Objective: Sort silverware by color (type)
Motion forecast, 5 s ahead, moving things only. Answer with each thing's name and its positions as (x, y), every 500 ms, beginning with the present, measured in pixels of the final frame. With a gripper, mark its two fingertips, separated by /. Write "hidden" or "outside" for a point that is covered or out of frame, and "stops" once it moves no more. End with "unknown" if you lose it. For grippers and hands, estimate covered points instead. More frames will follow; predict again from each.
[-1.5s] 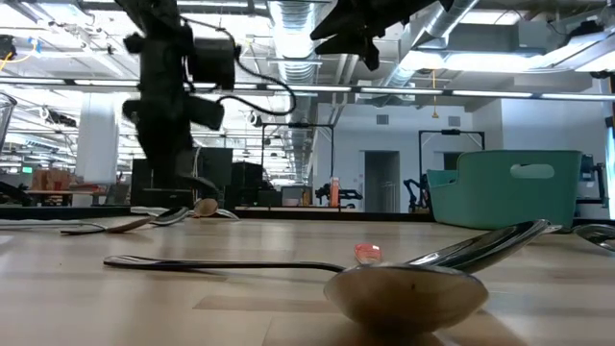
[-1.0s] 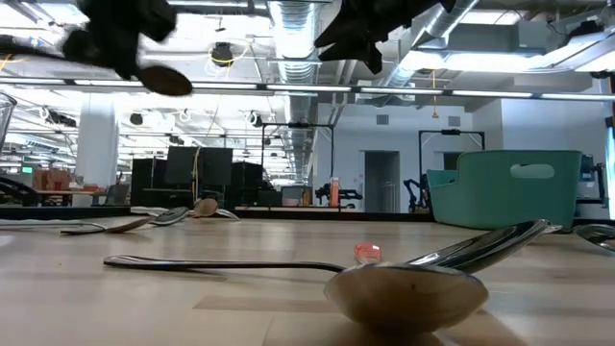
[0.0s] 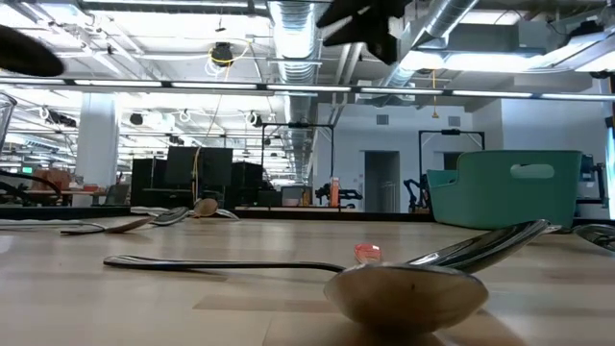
red-handled spoon: (398, 286) (398, 286) (398, 286) (398, 286) (465, 270) (472, 270) (500, 269) (524, 147) (574, 35) hidden hidden
dark metal spoon: (332, 261) (332, 261) (332, 261) (332, 261) (325, 268) (323, 268) (311, 269) stops
robot's right gripper: (318, 23)/(323, 43) (354, 52)/(371, 74) (363, 101)/(400, 132) (369, 183)/(441, 219) (437, 291)/(494, 299) (422, 271)/(474, 278) (456, 284)/(461, 284) (481, 145)/(481, 145) outside outside outside

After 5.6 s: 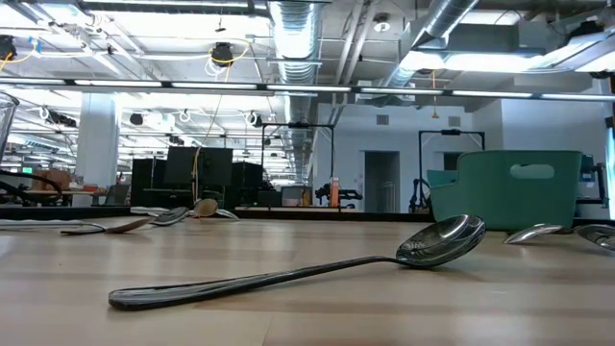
dark metal spoon: (307, 269) (307, 269) (307, 269) (309, 270) (258, 262) (237, 189) (259, 54) (190, 13) (196, 13) hidden hidden
robot's left gripper: outside outside outside outside outside outside outside (216, 15)/(208, 0) (201, 39)/(201, 37) (157, 61)/(157, 61) outside
robot's right gripper: outside (522, 30)/(539, 43) (426, 154)/(456, 170) (440, 190)/(469, 211) (445, 239)/(462, 254) (395, 147)/(396, 148) (314, 28)/(315, 28) (288, 13)/(288, 14) (279, 8)/(280, 11) (297, 57)/(305, 69) (306, 86)/(316, 98)

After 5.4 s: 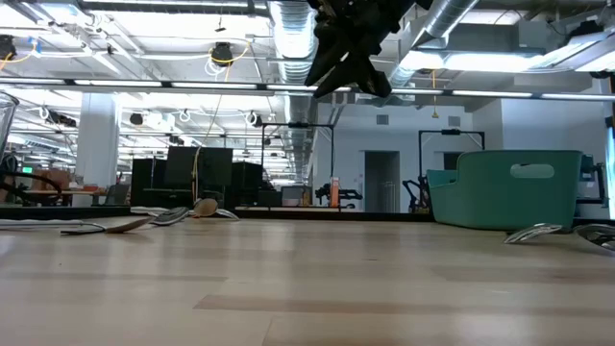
red-handled spoon: (559, 231) (559, 231) (559, 231) (556, 231) (540, 230) (522, 213) (499, 131) (548, 65) hidden hidden hidden
robot's left gripper: outside outside (96, 46)/(117, 24) (185, 78)/(204, 64) (201, 95)/(222, 80) (201, 92)/(220, 76) (207, 70)/(219, 53) (202, 62)/(208, 50) (211, 53)/(215, 43) (215, 45)/(218, 32) (205, 50)/(207, 38)
robot's right gripper: (307, 84)/(315, 96) (353, 91)/(362, 101) (470, 144)/(477, 146) (555, 194)/(540, 199) (573, 236)/(556, 237) (513, 241)/(513, 240) (452, 162)/(452, 162) (544, 78)/(545, 78) outside outside (571, 62)/outside

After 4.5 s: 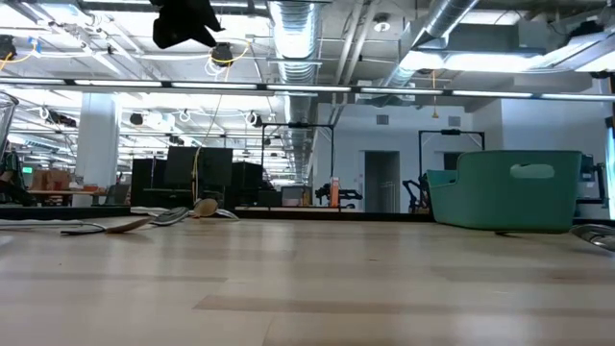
dark metal spoon: (580, 235) (580, 235) (580, 235) (552, 224) (480, 196) hidden hidden hidden hidden hidden hidden
robot's left gripper: (215, 45)/(218, 32) (205, 50)/(207, 38) (152, 66)/(154, 56) (136, 59)/(139, 50) (150, 59)/(155, 52) (201, 40)/(205, 27) outside outside outside outside outside
robot's right gripper: outside (571, 62)/outside (522, 179)/(556, 175) (576, 243)/(612, 240) (531, 240)/(533, 241) (298, 62)/(299, 64) outside outside outside outside/(280, 15) (286, 28)/(296, 47)

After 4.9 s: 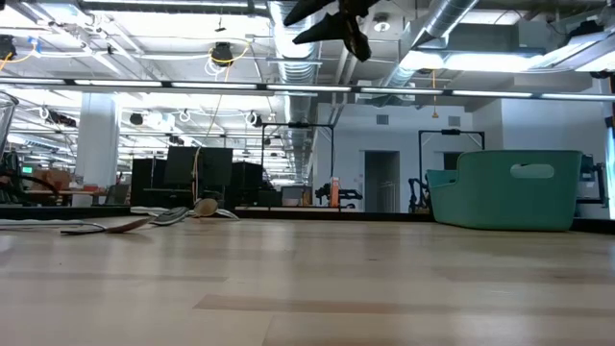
dark metal spoon: (135, 223) (135, 223) (135, 223) (135, 223) (135, 223) (134, 223) (126, 200) (101, 90) (82, 8) hidden hidden
white-handled spoon: (72, 225) (72, 225) (72, 225) (72, 225) (72, 225) (73, 225) (88, 222) (136, 216) (122, 234) stops
robot's left gripper: outside outside (19, 63)/(29, 28) (140, 154)/(158, 145) (140, 202)/(159, 202) (147, 230)/(160, 232) (148, 223)/(148, 223) (143, 92)/(144, 92) outside outside outside
robot's right gripper: (286, 24)/(294, 43) (292, 43)/(305, 64) (297, 51)/(309, 69) (304, 58)/(314, 75) (319, 76)/(327, 90) (319, 78)/(328, 92) (319, 78)/(328, 92) (318, 79)/(327, 91) (317, 78)/(327, 90) (313, 73)/(321, 85) (298, 88)/(303, 104)

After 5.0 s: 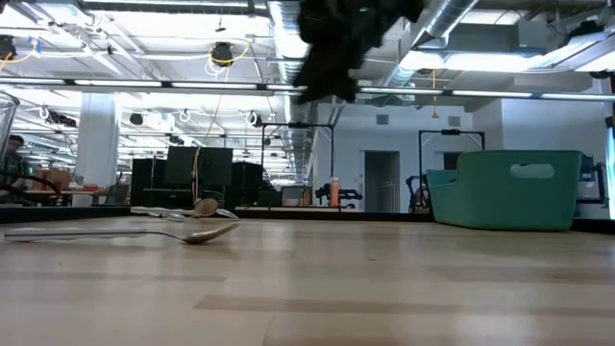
white-handled spoon: (122, 234) (122, 234) (122, 234) (130, 234) (144, 234) (158, 234) (150, 235) (150, 235) (178, 233) (206, 230) (276, 165)
robot's left gripper: outside outside (126, 11)/outside (128, 13)/outside (145, 64)/(144, 41) (133, 136)/(128, 124) (135, 141)/(128, 129) (131, 142)/(124, 130) (125, 148)/(118, 137) (123, 148)/(116, 138) (164, 100)/(166, 86)
robot's right gripper: (298, 88)/(303, 104) (253, 112)/(261, 129) (209, 171)/(220, 179) (210, 194)/(224, 198) (224, 243)/(241, 246) (204, 226)/(219, 229) (177, 230)/(191, 228) (174, 222)/(186, 220) (155, 210)/(166, 211) (200, 275)/(204, 271) (292, 171)/(292, 171)

